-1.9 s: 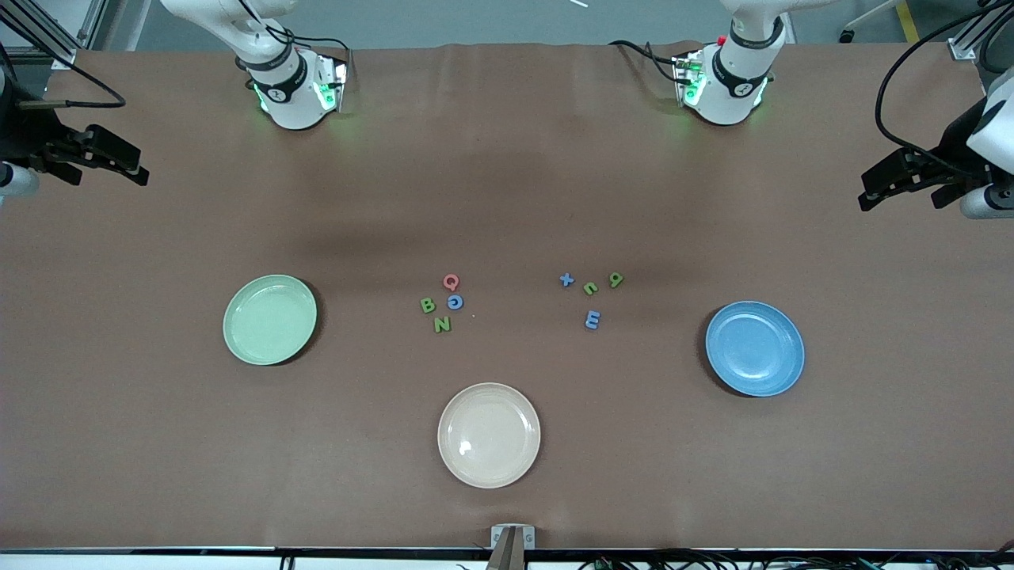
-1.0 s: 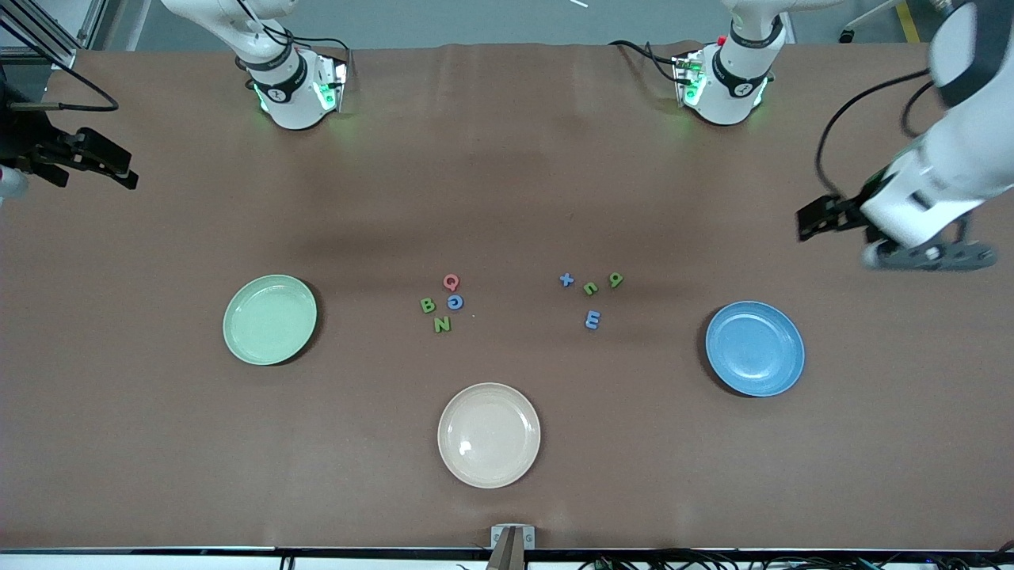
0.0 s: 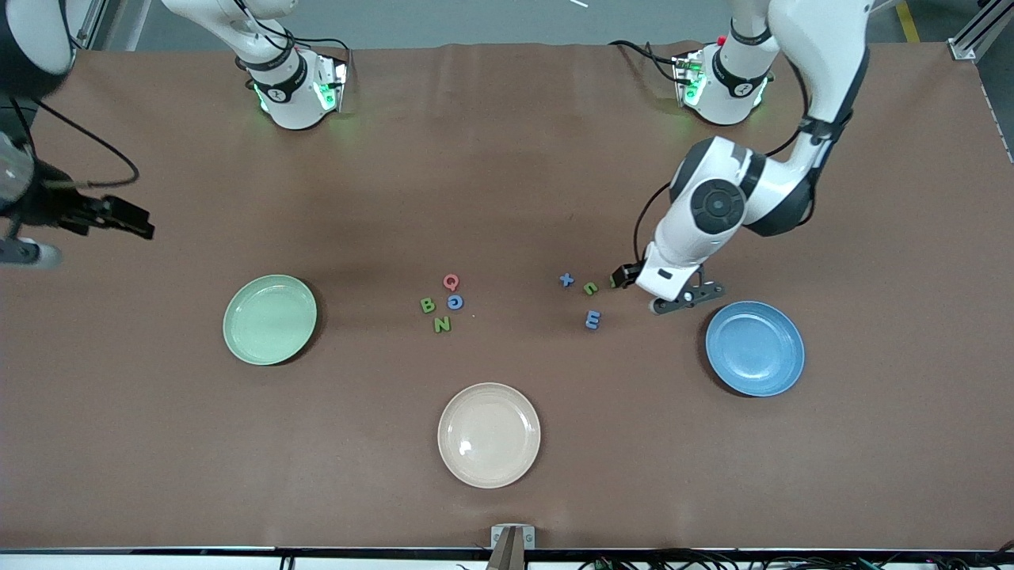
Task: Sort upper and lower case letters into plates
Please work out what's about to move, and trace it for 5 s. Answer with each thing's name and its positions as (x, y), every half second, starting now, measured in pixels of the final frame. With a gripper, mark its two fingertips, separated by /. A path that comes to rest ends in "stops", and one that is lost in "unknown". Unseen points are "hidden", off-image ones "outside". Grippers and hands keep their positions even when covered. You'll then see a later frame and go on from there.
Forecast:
robot's left gripper: (624, 284)/(665, 272) (603, 290)/(632, 276) (601, 286)/(626, 273) (603, 286)/(626, 274) (606, 285)/(622, 277) (608, 285)/(619, 280) (660, 329)/(672, 323) (709, 347)/(722, 342) (736, 351)/(759, 342) (712, 351)/(751, 337) (636, 327)/(673, 309)
robot's right gripper: (93, 231)/(151, 234) (190, 267)/(240, 272) (317, 296)/(362, 297) (377, 300)/(418, 305) (406, 299)/(439, 305) (408, 300)/(438, 305) (414, 299)/(442, 303) (414, 304)/(437, 306) (419, 307)/(431, 307) (370, 319)/(382, 319) (277, 319)/(290, 317)

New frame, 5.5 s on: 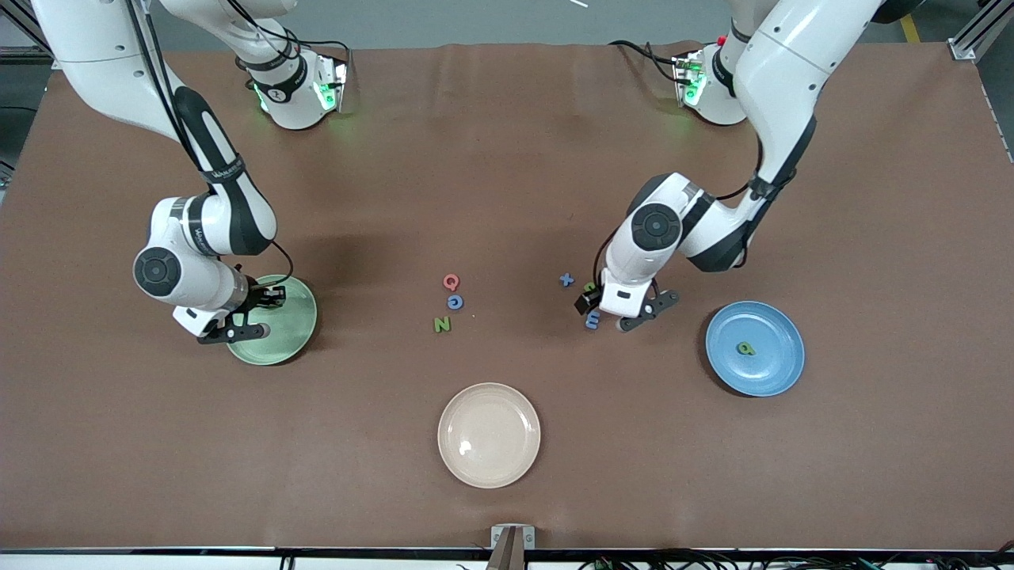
green lowercase n: (589, 288) hidden hidden hidden hidden hidden (765, 344) hidden hidden hidden (765, 344)
robot's left gripper: (587, 309)/(621, 289) (576, 302)/(602, 287) (582, 297)/(600, 287) (589, 297)/(598, 291) (660, 330)/(670, 324) (740, 349)/(752, 345) (763, 348)/(782, 342) (706, 343)/(746, 329) (622, 332)/(657, 309) (589, 329)/(613, 296) (591, 333)/(607, 299)
robot's right gripper: (267, 304)/(279, 302) (262, 305)/(298, 300) (332, 302)/(372, 309) (412, 297)/(450, 311) (435, 305)/(465, 314) (445, 301)/(472, 308) (448, 300)/(474, 305) (448, 302)/(468, 306) (445, 305)/(459, 308) (363, 327)/(379, 329) (306, 324)/(321, 324)

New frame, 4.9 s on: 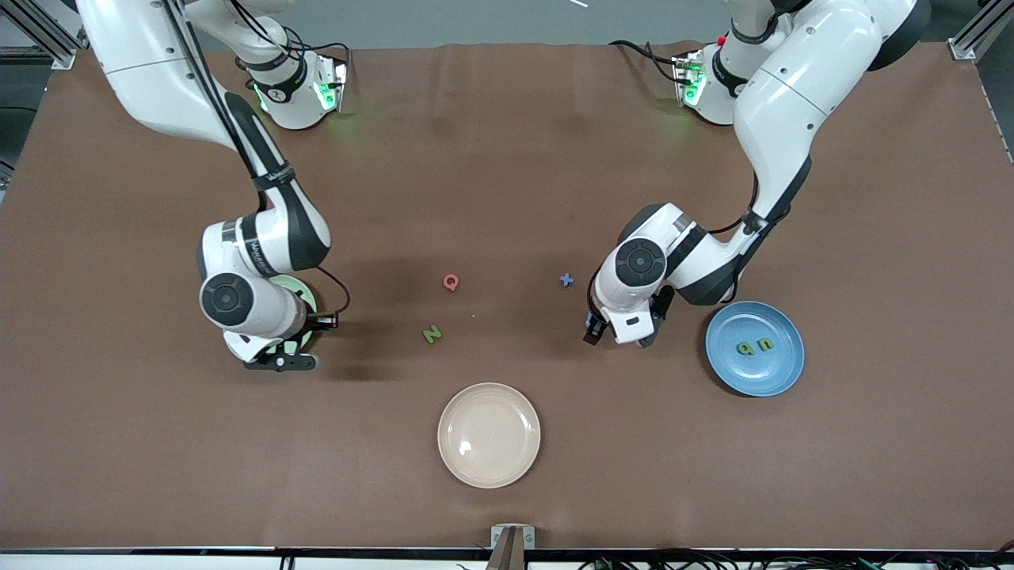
robot's left gripper: (592, 333)/(608, 298) (588, 333)/(601, 302) (589, 329)/(596, 313) (627, 348)/(636, 333) (697, 353)/(709, 340) (736, 345)/(750, 334) (707, 344)/(736, 323) (639, 323)/(675, 300) (584, 300)/(617, 279) (554, 286)/(583, 268) (553, 285)/(576, 271)
robot's right gripper: (311, 325)/(326, 326) (286, 319)/(301, 319) (273, 318)/(301, 316) (277, 318)/(319, 319) (387, 317)/(425, 327) (408, 323)/(443, 335) (404, 331)/(440, 339) (415, 335)/(452, 340) (411, 338)/(449, 344) (423, 328)/(452, 349) (433, 331)/(456, 353)

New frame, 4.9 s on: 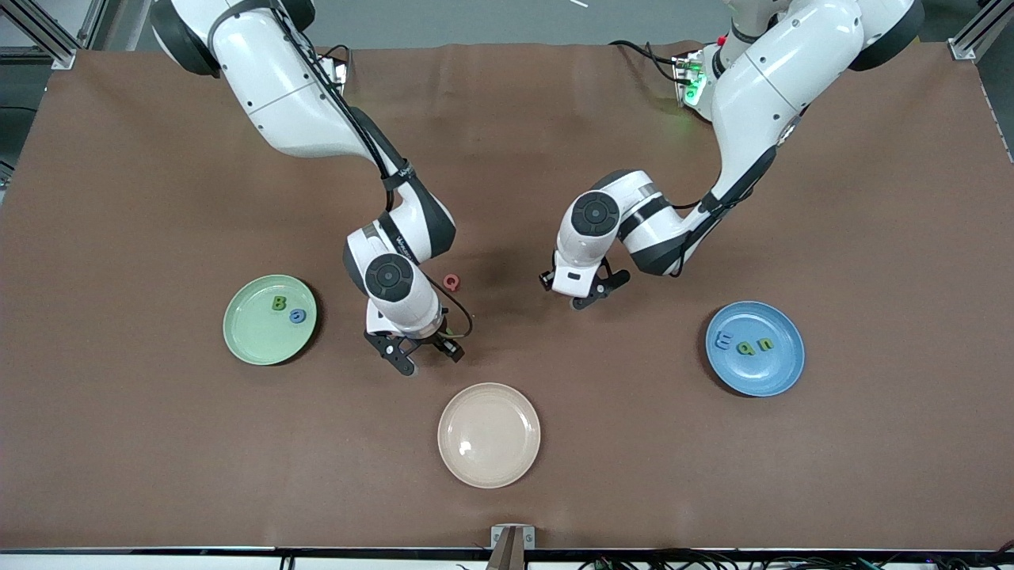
green letter N: hidden hidden hidden (366, 347) (308, 334) (255, 318) stops
robot's left gripper: (553, 285)/(578, 270) (555, 284)/(574, 273) (562, 295)/(571, 289) (650, 329)/(661, 323) (734, 334)/(746, 330) (743, 334)/(763, 327) (748, 344)/(791, 329) (798, 348)/(849, 329) (874, 304)/(934, 281) (863, 283)/(928, 268) (847, 264)/(918, 260)
robot's right gripper: (430, 332)/(454, 354) (441, 330)/(460, 347) (444, 327)/(455, 336) (406, 331)/(419, 339) (298, 325)/(314, 329) (246, 307)/(261, 308) (246, 308)/(261, 309) (252, 308)/(266, 309) (242, 308)/(275, 310) (302, 304)/(342, 311) (369, 297)/(408, 306)

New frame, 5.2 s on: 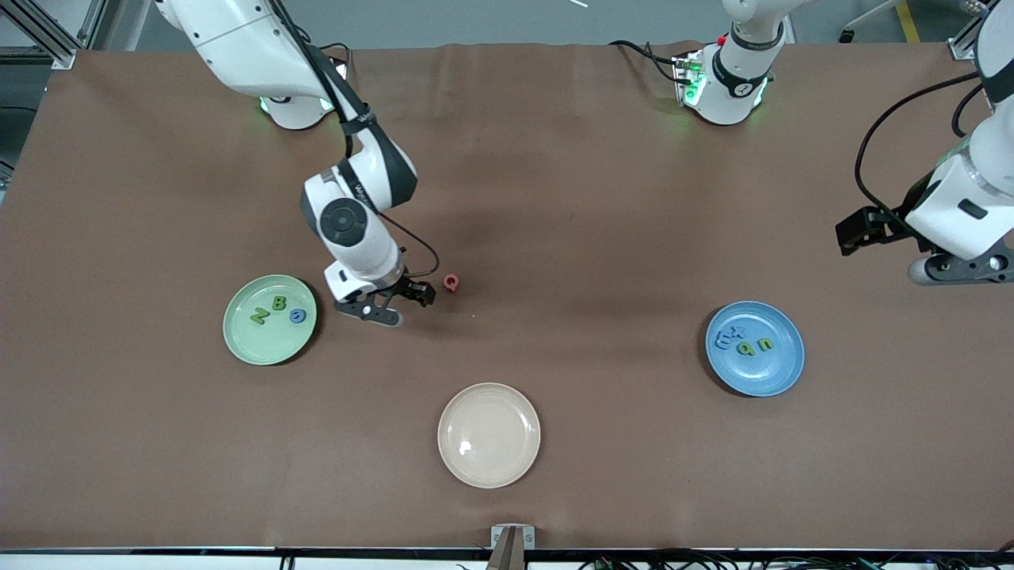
red letter Q: (450, 282) (450, 282) (450, 282) (450, 282) (448, 283) (397, 311) (371, 325) hidden hidden hidden (279, 329)
robot's left gripper: (846, 251)/(917, 247) (851, 214)/(917, 208) (844, 201)/(910, 195) (836, 201)/(900, 196) (836, 199)/(902, 194) (840, 194)/(906, 188) (830, 192)/(896, 188) (836, 193)/(902, 189) (834, 194)/(900, 189) (827, 196)/(892, 192) (826, 196)/(891, 193)
robot's right gripper: (385, 293)/(423, 303) (422, 288)/(456, 295) (436, 281)/(470, 286) (436, 282)/(468, 285) (445, 284)/(460, 286) (423, 298)/(438, 299) (313, 334)/(328, 333) (268, 332)/(284, 331) (260, 332)/(276, 330) (261, 332)/(284, 330) (230, 330)/(274, 327)

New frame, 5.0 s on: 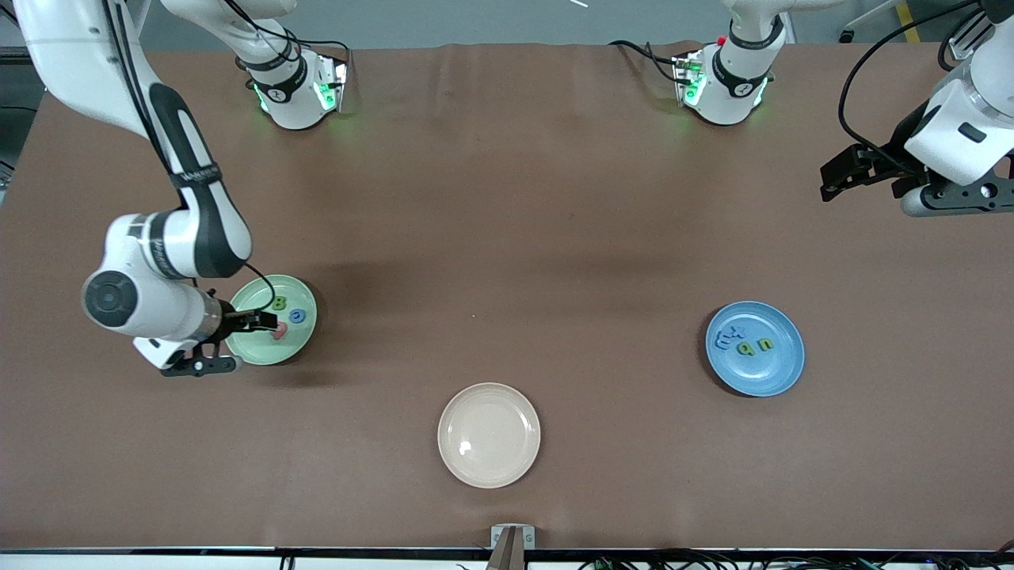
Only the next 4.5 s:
robot's right gripper: (229, 330)/(272, 326) (164, 292)/(214, 291) (94, 255)/(153, 255) (81, 254)/(140, 254) (84, 241)/(142, 241) (74, 231)/(134, 232) (68, 225)/(128, 226) (75, 215)/(136, 215) (80, 206)/(140, 205) (66, 197)/(127, 196)

